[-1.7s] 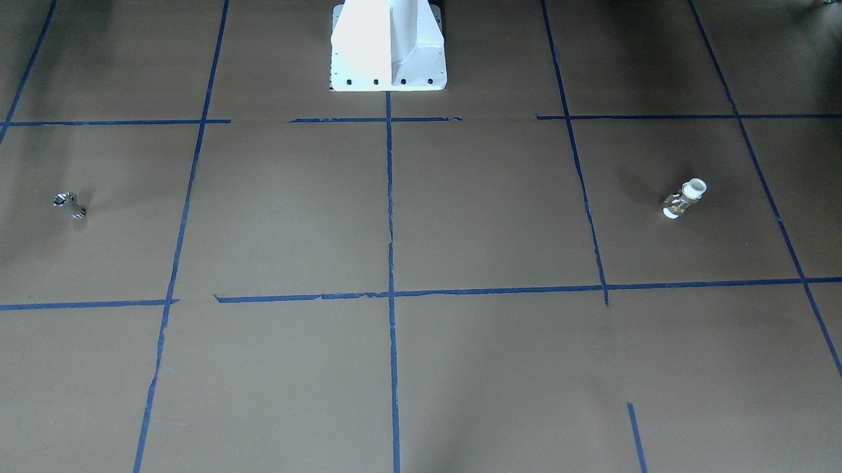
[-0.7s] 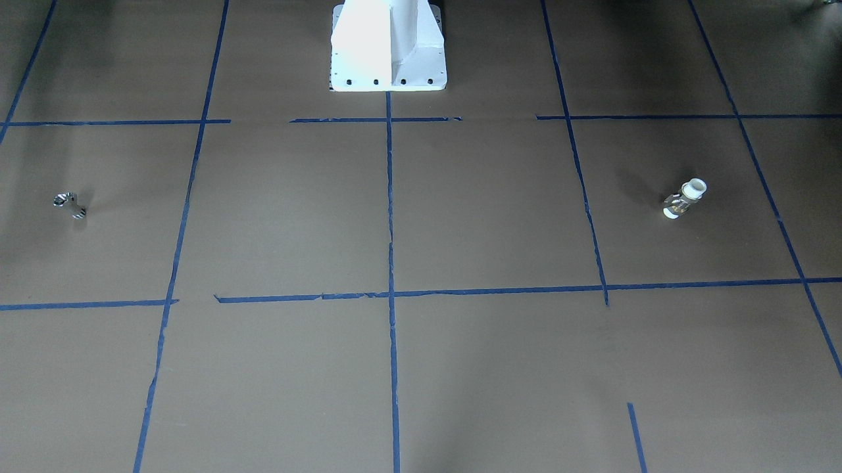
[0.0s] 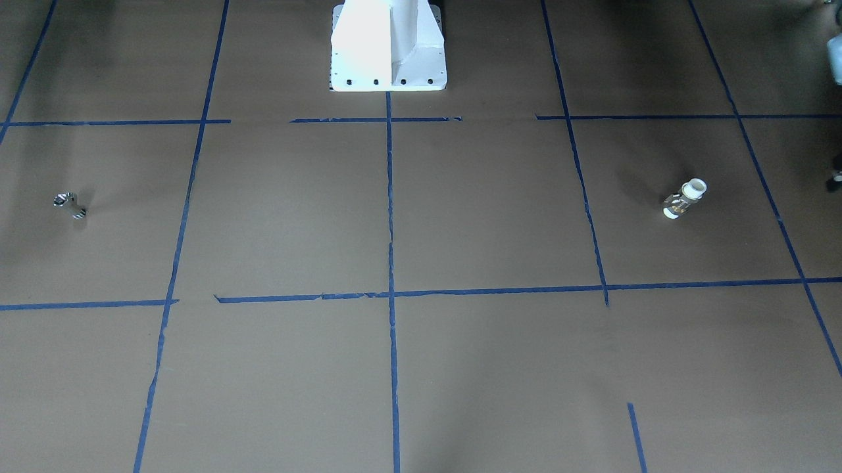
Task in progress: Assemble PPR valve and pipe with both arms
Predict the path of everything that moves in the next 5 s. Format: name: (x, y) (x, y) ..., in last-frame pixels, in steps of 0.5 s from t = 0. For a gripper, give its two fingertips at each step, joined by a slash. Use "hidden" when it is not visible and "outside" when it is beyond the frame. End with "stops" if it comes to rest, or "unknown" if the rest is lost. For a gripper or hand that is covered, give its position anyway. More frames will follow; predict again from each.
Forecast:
white and brass PPR valve: (684, 198) (684, 198) (684, 198) (684, 198) (683, 198) (681, 198) (626, 198) (539, 197) (460, 205) (404, 213) (394, 209)
robot's left gripper: outside/(826, 191) (770, 200)/(727, 194) (721, 186)/(679, 183) (716, 190)/(673, 188) (706, 194)/(678, 193) (694, 195)/(677, 194) (666, 189)/(648, 191) (557, 184)/(541, 192) (448, 201)/(434, 211) (401, 203)/(387, 214) (399, 200)/(385, 211)

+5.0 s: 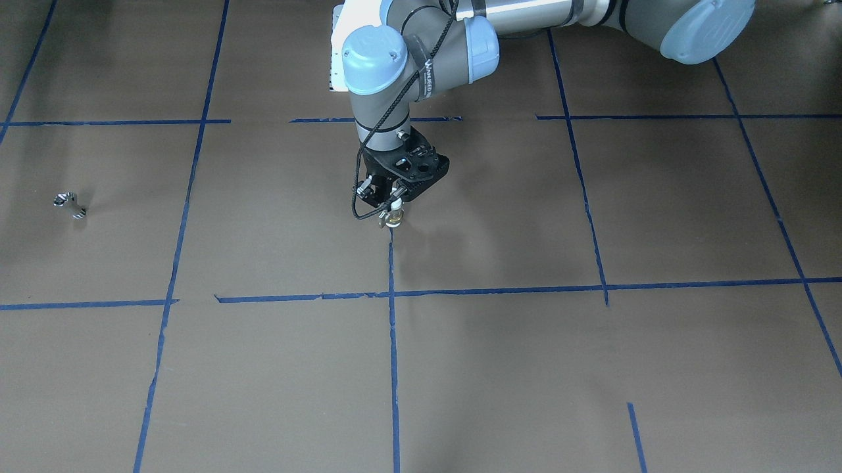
robot's left gripper: (399, 199)/(385, 210) (398, 195)/(383, 205) (412, 189)/(381, 208) (435, 165)/(392, 183) (495, 154)/(447, 162) (631, 177)/(578, 171) (825, 175)/(769, 163) outside outside stops
robot's right gripper: outside outside outside outside outside outside outside outside outside (48, 199)/outside (67, 200)/(14, 215)

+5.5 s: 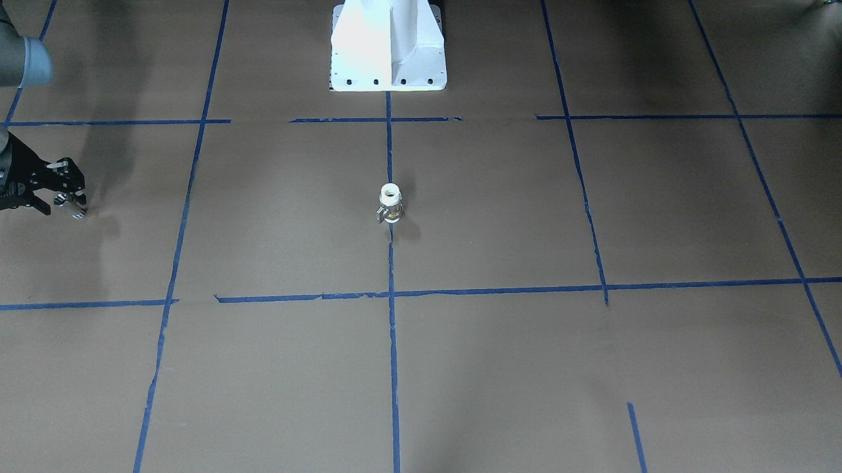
small chrome pipe fitting: (70, 205) (78, 203) (144, 196) (240, 187) (335, 173) (379, 174) (385, 177) (389, 179) stops
robot's right gripper: (66, 205)/(31, 215) (61, 206)/(46, 211) (111, 215)/(94, 220) (238, 193)/(221, 198) (355, 172)/(339, 176) (401, 178)/(385, 180) (400, 178)/(385, 180) (398, 180)/(383, 183) stops

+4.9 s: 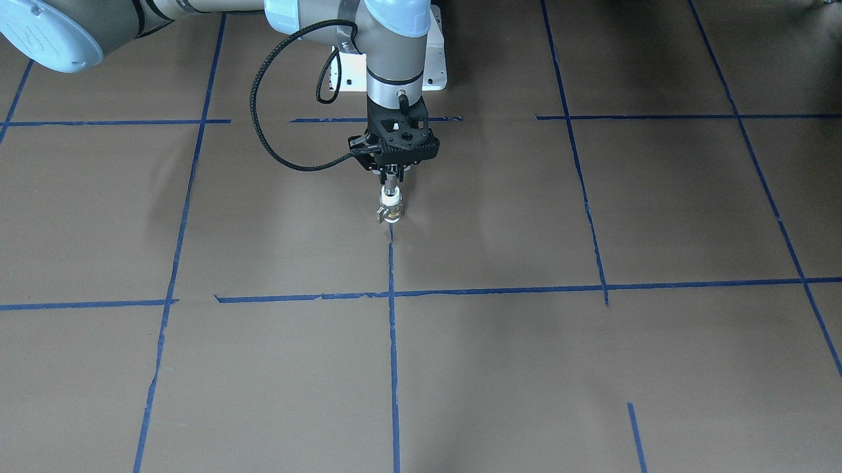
robot's right gripper: (400, 183)/(385, 186) (398, 186)/(383, 189) (399, 185)/(384, 187) (398, 184)/(383, 186) (397, 185)/(383, 187) (398, 186)/(382, 188) (405, 184)/(375, 188) (416, 180)/(367, 187) (381, 205)/(322, 217) (191, 261)/(121, 286) outside

